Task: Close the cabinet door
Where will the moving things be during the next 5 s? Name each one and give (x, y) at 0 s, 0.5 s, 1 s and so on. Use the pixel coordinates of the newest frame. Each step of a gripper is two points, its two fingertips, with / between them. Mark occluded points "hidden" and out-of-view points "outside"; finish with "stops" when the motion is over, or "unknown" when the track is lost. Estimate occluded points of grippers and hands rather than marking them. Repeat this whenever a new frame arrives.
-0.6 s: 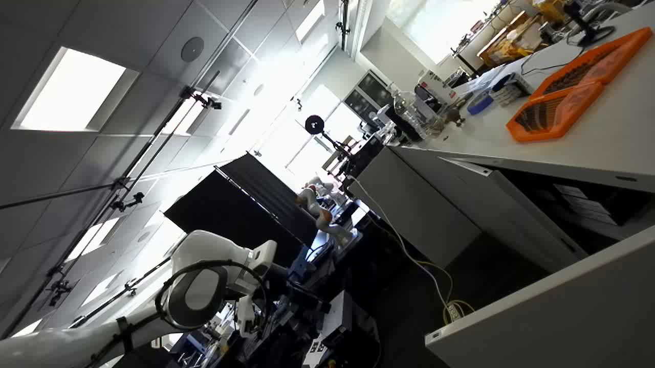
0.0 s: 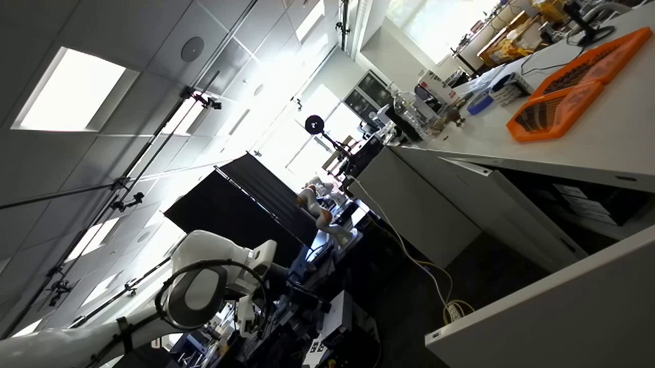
grey cabinet door with metal handle: (588, 329) (588, 329) (588, 329) (588, 329) (588, 329) (588, 329) (588, 328) (582, 322) (575, 309) (575, 298) (581, 290)
gripper: (329, 308)/(316, 298) (349, 302)/(338, 287) (382, 312)/(366, 296) (416, 319)/(396, 307) (421, 324)/(400, 312) (450, 350)/(431, 341) (465, 366)/(463, 365) (475, 343)/(475, 343) (473, 323)/(473, 323) (474, 291)/(473, 291) (480, 265)/(480, 265)

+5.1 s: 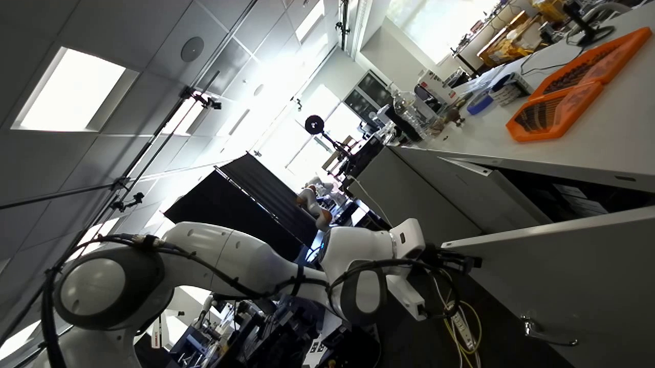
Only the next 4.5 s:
grey cabinet door with metal handle: (581, 289) (586, 283) (590, 276) (593, 268) (594, 260) (595, 252) (595, 246) stops
gripper: (480, 263)/(479, 263) (479, 243)/(479, 243) (488, 220)/(488, 219) (501, 217)/(501, 216) (511, 206)/(511, 206) (525, 200)/(525, 200) (536, 194)/(536, 194) (540, 190)/(540, 190) (538, 192)/(537, 192) (509, 220)/(509, 220)

